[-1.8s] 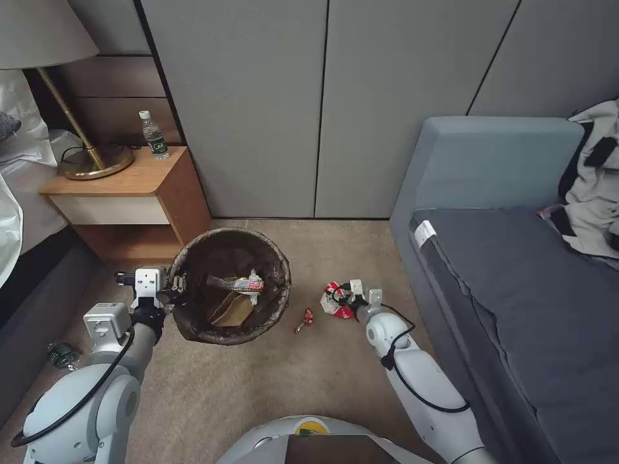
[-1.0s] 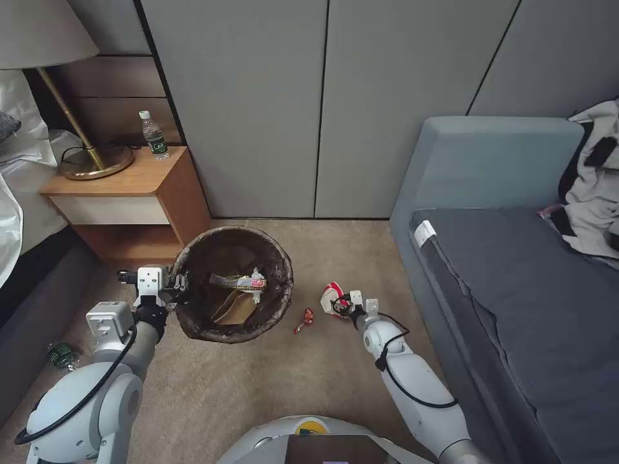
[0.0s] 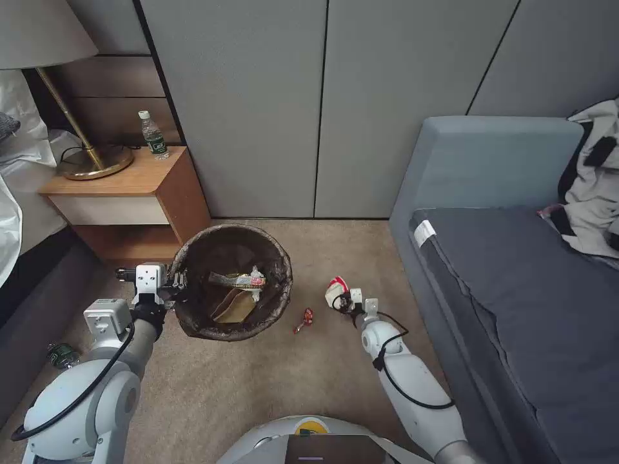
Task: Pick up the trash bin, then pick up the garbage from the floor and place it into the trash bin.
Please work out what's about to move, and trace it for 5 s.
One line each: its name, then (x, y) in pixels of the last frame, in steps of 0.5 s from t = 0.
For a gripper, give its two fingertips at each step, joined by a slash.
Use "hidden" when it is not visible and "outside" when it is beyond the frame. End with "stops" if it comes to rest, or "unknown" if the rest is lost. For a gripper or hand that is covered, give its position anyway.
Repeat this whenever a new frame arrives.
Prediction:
crumpled white and red paper: (338, 295) (343, 254) (321, 220) (266, 220) (235, 246) (253, 295) stops
robot's right gripper: (340, 293)/(340, 293) (347, 259)/(347, 259) (329, 220)/(329, 220) (271, 233)/(271, 233) (240, 258)/(239, 259) (250, 255)/(228, 271) (284, 224)/(245, 247) (348, 209)/(312, 220) (376, 238)/(343, 242) (357, 270)/(329, 276) (339, 285)/(312, 296)

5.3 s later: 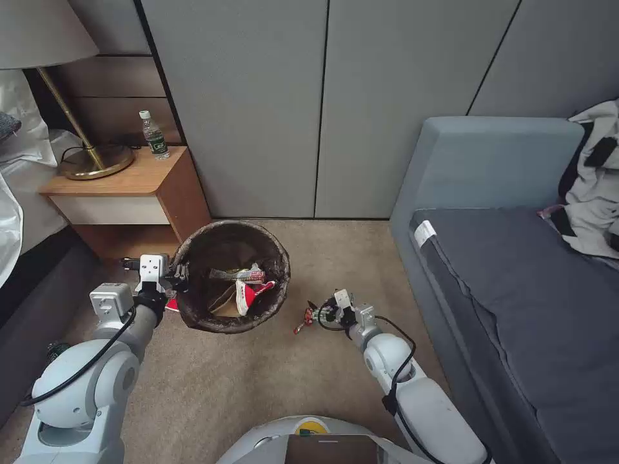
small red candy wrapper: (305, 320) (305, 320) (305, 320) (305, 320) (305, 320) (305, 320) (305, 320) (305, 320) (309, 321) (312, 322) (319, 302)
robot's right gripper: (334, 291)/(307, 303) (331, 299)/(305, 311) (327, 302)/(302, 314) (322, 305)/(298, 317) (317, 309)/(293, 321) (315, 311)/(291, 323) (312, 314)/(288, 325) (314, 315)/(292, 326) (314, 315)/(297, 322) (309, 317)/(306, 319) (314, 299)/(313, 299)

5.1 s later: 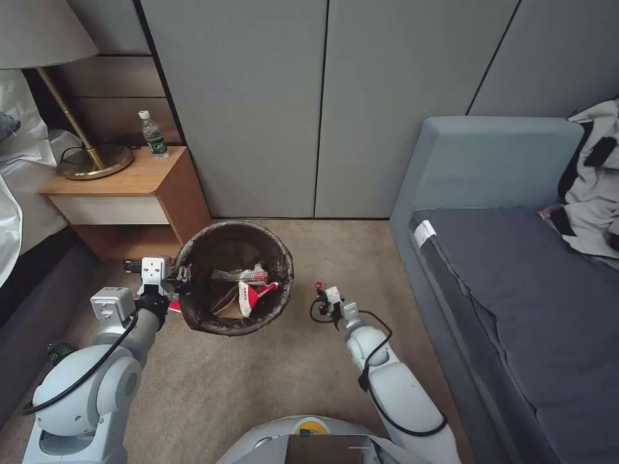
small red candy wrapper: (321, 297) (330, 253) (300, 220) (231, 243) (232, 266) (234, 290) (235, 313) (234, 314) stops
robot's right gripper: (317, 289)/(317, 289) (324, 241)/(324, 241) (291, 221)/(291, 221) (224, 248)/(224, 248) (223, 257)/(212, 266) (240, 244)/(207, 268) (282, 211)/(244, 234) (366, 224)/(325, 235) (408, 254)/(364, 258) stops

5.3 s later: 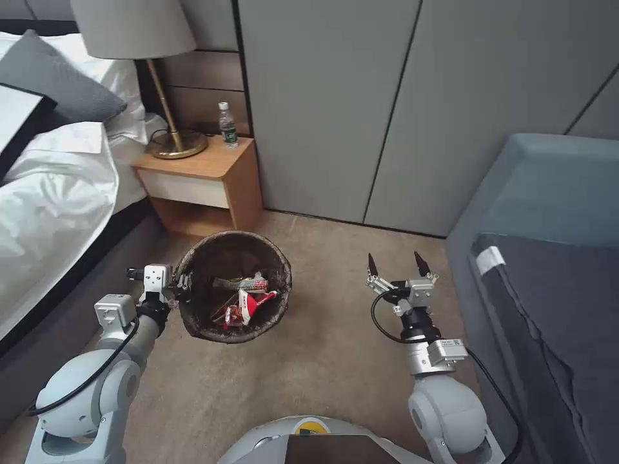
flattened red cola paper cup: hidden hidden (308, 272) (332, 273) (336, 274) (339, 274) stops
robot's right gripper: (413, 254)/(370, 256) (413, 251)/(371, 253) (413, 251)/(371, 253) (413, 251)/(371, 252) (412, 246)/(373, 248) (386, 251)/(354, 256) (361, 259)/(334, 264) (354, 269)/(329, 273) (361, 268)/(337, 271) stops

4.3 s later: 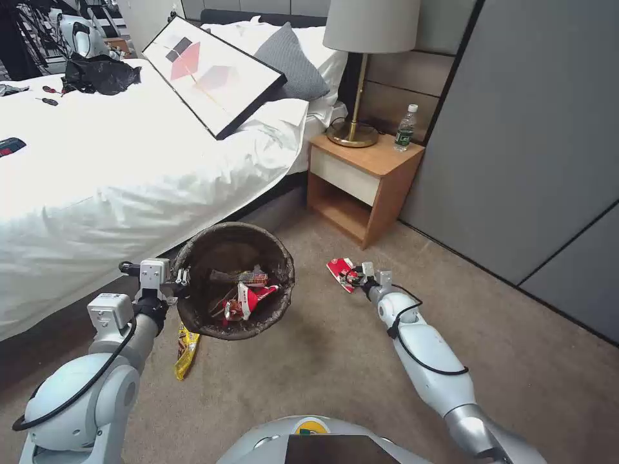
flattened red cola paper cup: (341, 275) (341, 275) (341, 275) (341, 275) (341, 275) (342, 273) (344, 267) (347, 261) (350, 239) (334, 209) (290, 212)
robot's right gripper: (363, 270)/(339, 272) (366, 269)/(342, 271) (363, 270)/(339, 272) (364, 276)/(341, 277) (363, 278)/(340, 278) (353, 277)/(341, 278) (349, 277)/(348, 277) (352, 270)/(352, 270) (362, 246)/(362, 246) (348, 220)/(348, 220) (303, 225)/(303, 225)

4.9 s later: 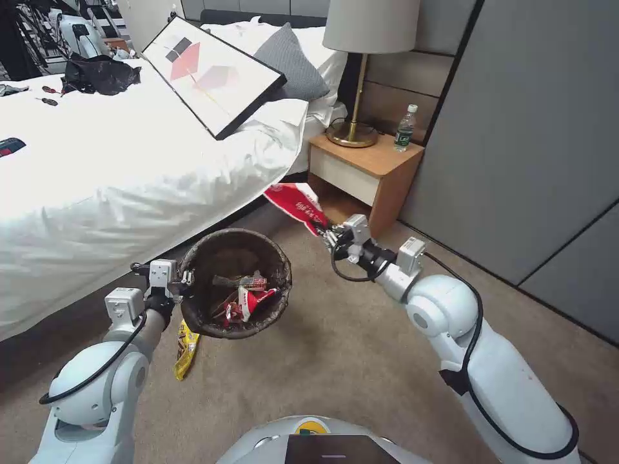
flattened red cola paper cup: (298, 207) (256, 233) (237, 256) (236, 268) (238, 274) stops
robot's right gripper: (313, 221)/(313, 221) (266, 248)/(265, 248) (256, 260)/(252, 264) (261, 255)/(241, 276) (290, 225)/(256, 250) (351, 210)/(315, 220) (388, 227)/(350, 233) (403, 226)/(364, 231) (407, 226)/(369, 229) (409, 228)/(371, 230) (412, 230)/(374, 232)

